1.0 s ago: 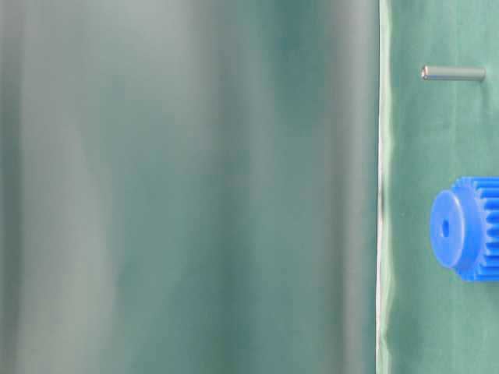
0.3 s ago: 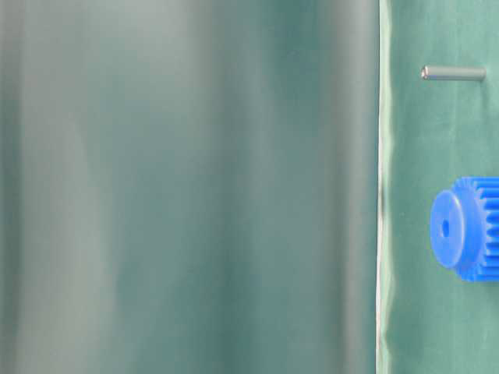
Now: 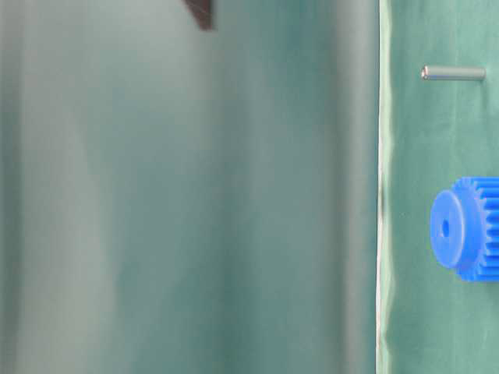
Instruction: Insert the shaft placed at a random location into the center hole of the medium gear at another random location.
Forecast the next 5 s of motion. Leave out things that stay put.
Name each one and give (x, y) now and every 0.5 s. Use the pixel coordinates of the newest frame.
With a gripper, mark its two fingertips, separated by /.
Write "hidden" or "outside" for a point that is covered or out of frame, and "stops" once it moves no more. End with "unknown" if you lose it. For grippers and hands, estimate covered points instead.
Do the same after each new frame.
silver metal shaft: (454, 73) (454, 73) (454, 73) (454, 73) (454, 73) (406, 76) (378, 81) (377, 107) (378, 155) (380, 202) (383, 231)
black robot gripper: (207, 29)/(204, 24) (365, 72)/(349, 70) (433, 85)/(410, 76) (437, 87)/(418, 80) (430, 86)/(424, 83) (380, 88)/(376, 86) (353, 93)/(350, 91) (352, 120)/(349, 117) (353, 168)/(349, 164) (353, 216)/(350, 211) (355, 245)/(352, 239)

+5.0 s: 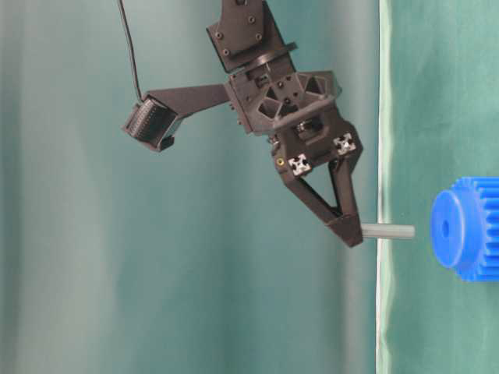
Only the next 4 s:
silver metal shaft: (382, 231) (417, 228) (452, 228) (459, 227) (464, 227) stops
black robot gripper: (355, 245)/(352, 239) (389, 243)/(385, 238) (426, 242)/(420, 237) (433, 241)/(428, 236) (434, 242)/(428, 236) (406, 246)/(398, 236) (377, 250)/(368, 236) (352, 242)/(341, 225) (343, 196)/(332, 183)

